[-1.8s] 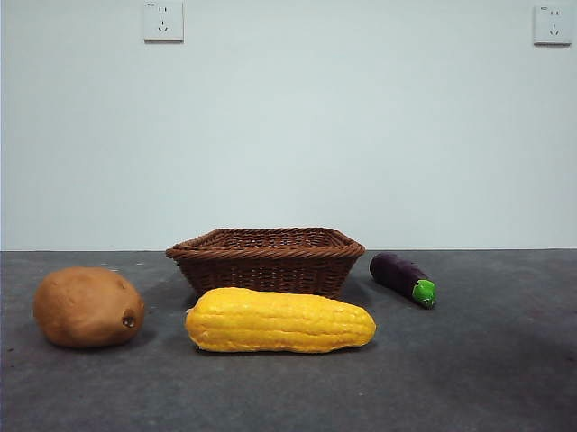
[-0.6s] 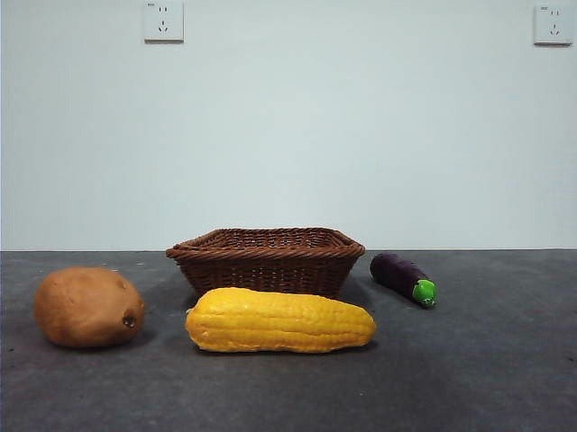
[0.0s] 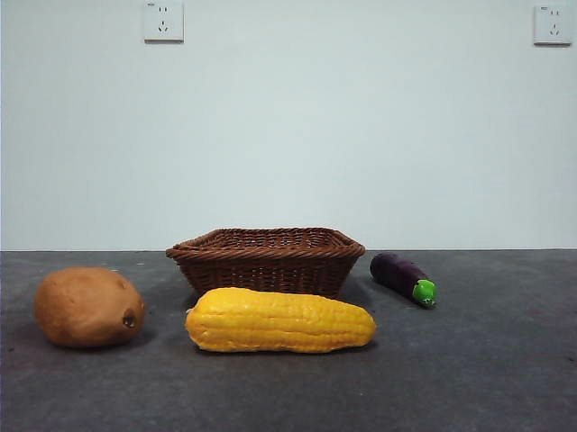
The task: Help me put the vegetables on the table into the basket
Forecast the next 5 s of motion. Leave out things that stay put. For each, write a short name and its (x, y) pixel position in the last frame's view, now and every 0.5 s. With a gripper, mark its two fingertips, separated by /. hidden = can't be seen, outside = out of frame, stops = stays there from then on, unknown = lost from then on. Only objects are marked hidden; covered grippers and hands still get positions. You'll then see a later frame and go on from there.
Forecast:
brown wicker basket: (265, 264) (265, 264) (265, 264) (265, 264) (265, 264) (278, 264) (274, 237) (334, 80) (392, 7) (450, 30) (478, 100)
left gripper: outside outside outside outside outside outside outside (117, 74)/(133, 13) (190, 133)/(193, 99) (252, 262)/(246, 240) (261, 339)/(254, 310)
right gripper: outside outside (433, 0)/(457, 59) (339, 140)/(393, 180) (304, 222)/(364, 250) (318, 243)/(337, 250) (316, 204)/(324, 204) outside outside outside outside

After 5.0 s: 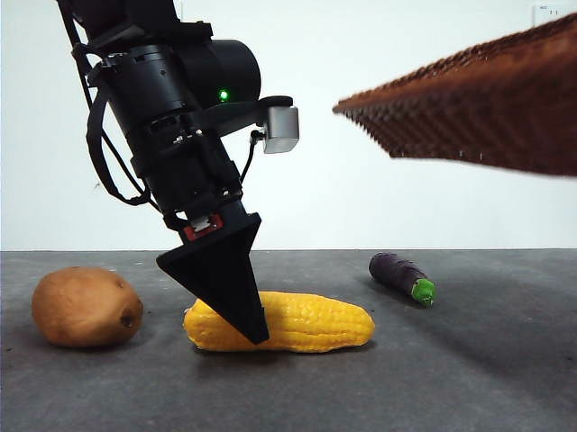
brown wicker basket: (478, 104) (482, 174) (486, 198) (450, 272) (393, 292) (386, 293) (421, 213) (452, 127) (452, 100) stops
yellow corn cob: (280, 320) (278, 316) (251, 151) (323, 53) (378, 209) (380, 277) (385, 214) (417, 131) (426, 100) stops
left gripper: (261, 340)/(254, 311) (259, 327)/(255, 313) (235, 155)/(232, 143) (276, 58)/(278, 42) (312, 218)/(332, 192) (322, 189)/(340, 176) (146, 97)/(184, 80) (31, 122)/(104, 99) (29, 201)/(142, 184) (29, 274)/(161, 265) (41, 310)/(160, 305)
right gripper: outside outside outside (516, 192)/(532, 192) (444, 191)/(461, 189) (430, 191)/(448, 188) (462, 142)/(477, 140) (501, 71)/(513, 71) (503, 45)/(515, 45) (499, 45)/(512, 45) (498, 47)/(511, 47)

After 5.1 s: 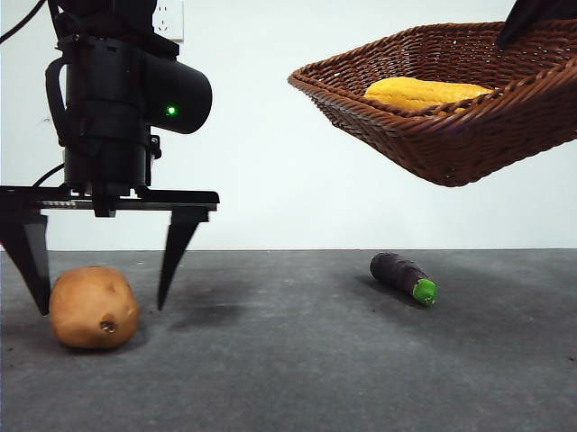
brown wicker basket: (449, 103) (450, 107) (453, 181) (392, 253) (384, 248) (389, 215) (437, 58) (456, 9) (492, 3) hidden hidden
yellow corn cob: (430, 100) (433, 104) (435, 185) (325, 243) (311, 236) (315, 214) hidden hidden hidden hidden hidden
brown potato: (94, 307) (123, 298) (164, 109) (322, 80) (378, 192) (387, 179) hidden hidden hidden hidden hidden
left gripper: (45, 314)/(160, 310) (91, 294)/(164, 298) (134, 104)/(199, 101) (285, 83)/(359, 60) (339, 192)/(412, 174) (299, 101)/(366, 51) (223, 93)/(282, 48) (291, 158)/(345, 124) (350, 232)/(406, 205) (380, 264)/(441, 244) (387, 292)/(451, 278)
right gripper: (498, 47)/(510, 47) (502, 51)/(515, 51) (503, 125)/(516, 124) (419, 185)/(432, 184) (414, 178)/(428, 177) (419, 152)/(432, 152) outside outside outside outside outside

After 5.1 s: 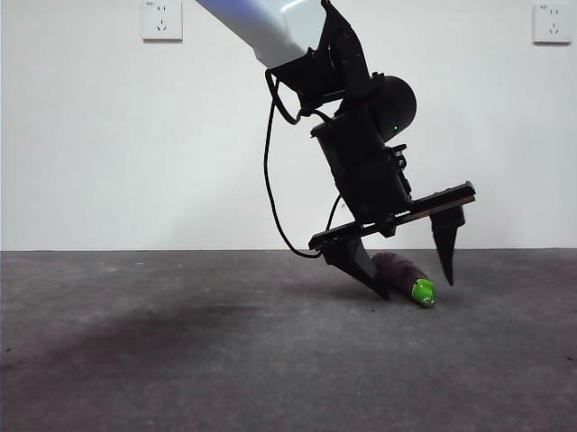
brown wicker basket: hidden hidden hidden (505, 2) (505, 139) (446, 250) (350, 264) (307, 265) (307, 269) (312, 255) (358, 131)
yellow corn cob: hidden hidden hidden hidden hidden (407, 241) (265, 252) (236, 256) (232, 259) (236, 245) (303, 140)
brown potato: hidden hidden hidden hidden hidden (524, 214) (380, 222) (347, 224) (346, 226) (341, 212) (378, 103)
purple eggplant: (403, 279) (399, 278) (393, 276) (291, 140) (215, 43) (125, 95) (210, 79) (262, 172) (265, 194) (252, 229) hidden
left gripper: (388, 298)/(452, 285) (395, 298)/(428, 292) (395, 296)/(415, 293) (282, 156)/(299, 152) (193, 58)/(213, 57) (83, 122)/(112, 118) (167, 110)/(196, 98) (236, 191)/(264, 180) (254, 193)/(290, 173) (267, 122)/(314, 65) outside
right gripper: outside outside outside outside outside (499, 186)/(511, 186) (379, 187)/(391, 187) (356, 185)/(369, 186) (353, 185)/(366, 186) (355, 174)/(368, 175) (402, 79)/(414, 81)

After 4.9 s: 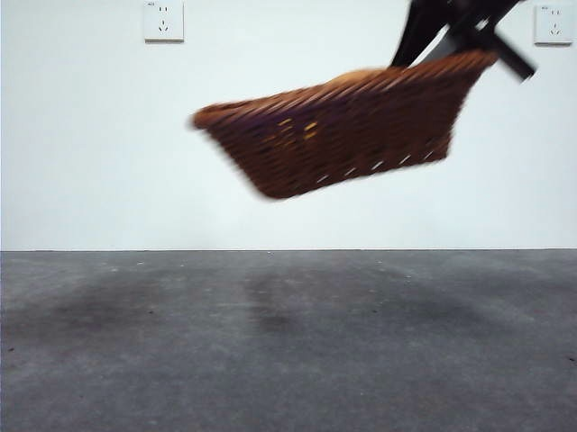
brown wicker basket: (344, 124) (452, 176) (475, 263) (476, 288) stops
yellow corn cob: (288, 133) (405, 186) (428, 254) (432, 271) stops
brown potato: (362, 97) (494, 145) (525, 236) (529, 268) stops
purple eggplant: hidden (442, 184) (445, 242) (447, 260) stops
right gripper: (389, 73)/(400, 75) (498, 125)/(509, 126) (534, 216)/(544, 218) (542, 248)/(552, 250) (534, 148)/(572, 158) (553, 33)/(575, 45) outside outside outside outside outside

